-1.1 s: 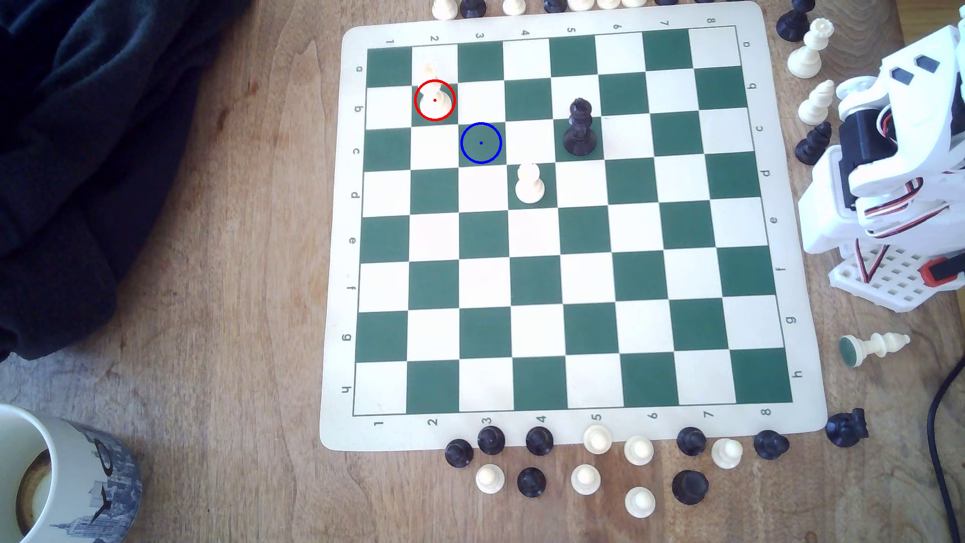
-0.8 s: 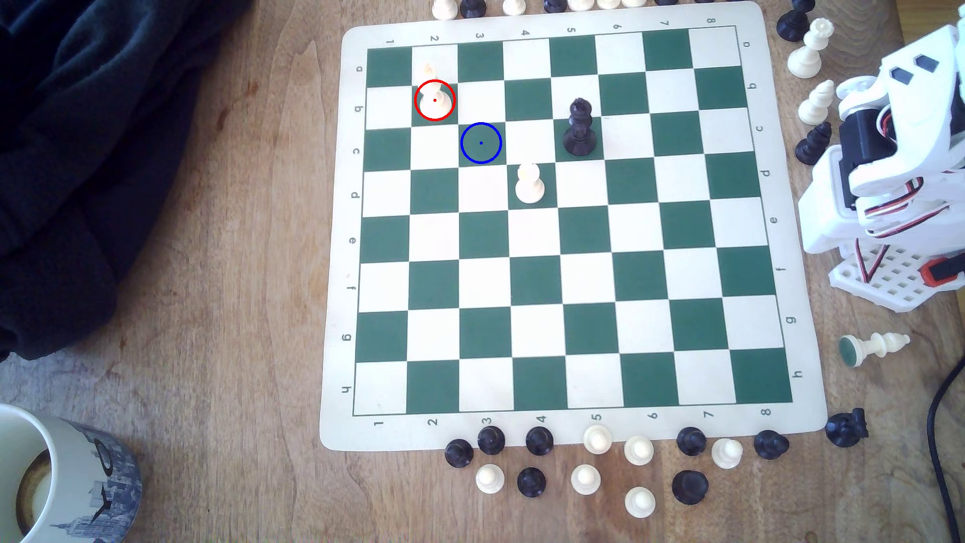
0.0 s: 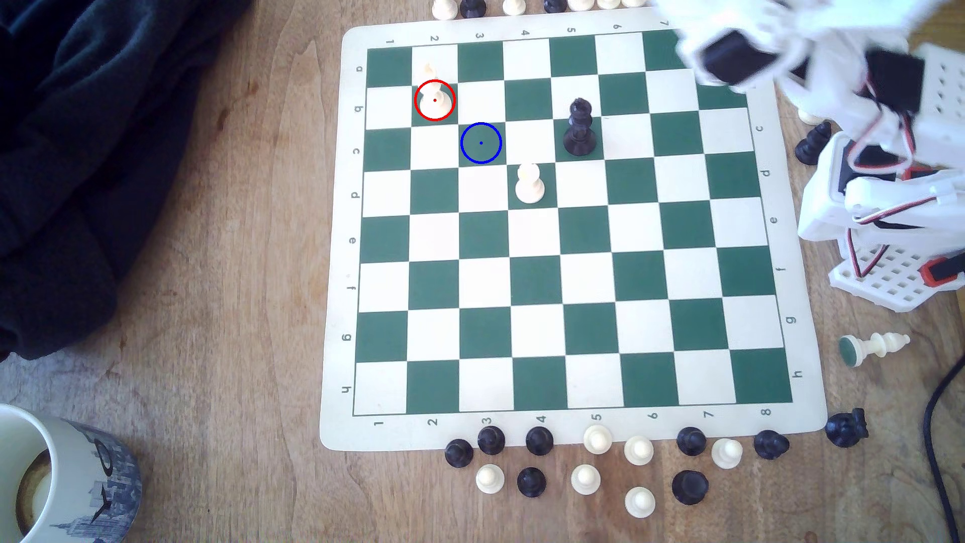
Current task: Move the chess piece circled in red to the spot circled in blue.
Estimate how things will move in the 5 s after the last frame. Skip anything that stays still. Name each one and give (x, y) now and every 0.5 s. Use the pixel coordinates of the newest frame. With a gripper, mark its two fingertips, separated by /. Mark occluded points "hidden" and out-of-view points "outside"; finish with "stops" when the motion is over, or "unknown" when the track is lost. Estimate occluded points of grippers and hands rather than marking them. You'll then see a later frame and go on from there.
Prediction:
gripper: outside (497, 43)/(497, 42) (458, 68)/(469, 50) (422, 67)/(439, 42) (420, 84)/(436, 61) (416, 93)/(431, 71) (417, 105)/(431, 83) (415, 104)/(427, 86) (398, 96)/(406, 83) (403, 99)/(419, 75) (415, 108)/(427, 88)

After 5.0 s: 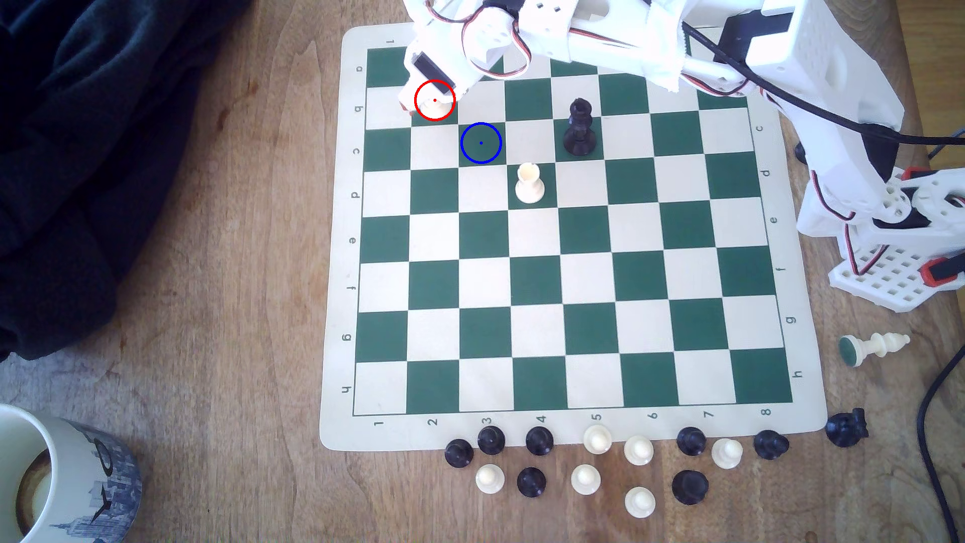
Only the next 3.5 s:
tall white chess piece: (433, 92) (433, 93) (454, 110) (481, 131) stops
gripper: (415, 108)/(427, 88) (415, 108)/(421, 99) (413, 95)/(419, 86) (466, 143)/(469, 133) (466, 146)/(469, 136) (468, 143)/(471, 133) (476, 147)/(487, 118) (517, 143)/(524, 121)

